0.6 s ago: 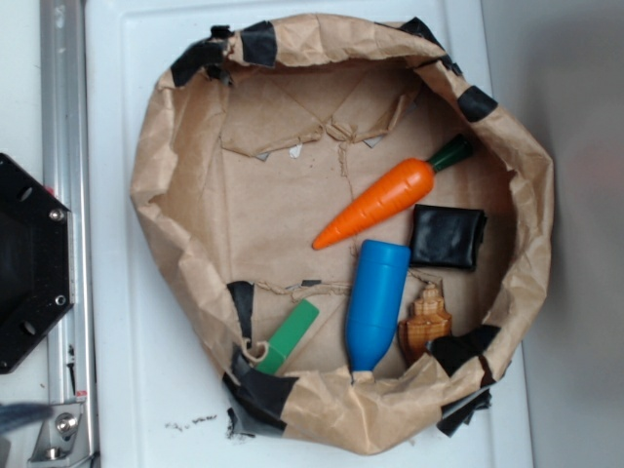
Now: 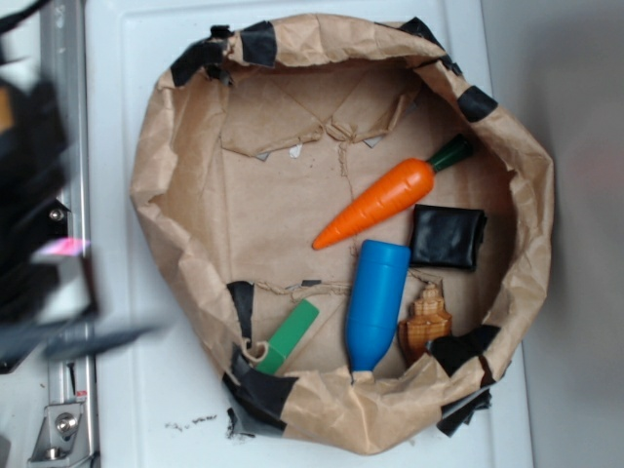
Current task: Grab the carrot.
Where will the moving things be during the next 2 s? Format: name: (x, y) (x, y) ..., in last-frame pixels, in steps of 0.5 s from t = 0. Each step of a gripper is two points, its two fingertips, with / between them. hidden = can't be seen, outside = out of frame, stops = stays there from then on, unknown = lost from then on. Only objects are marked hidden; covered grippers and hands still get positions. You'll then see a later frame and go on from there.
blue plastic bottle: (376, 303) (376, 304) (374, 306) (383, 313) (398, 323)
black square box: (448, 237) (448, 237) (450, 239) (465, 237) (489, 232)
black robot gripper: outside (222, 138)/(212, 214) (330, 144)/(320, 220) (403, 150)/(394, 224) (453, 156)/(447, 226)

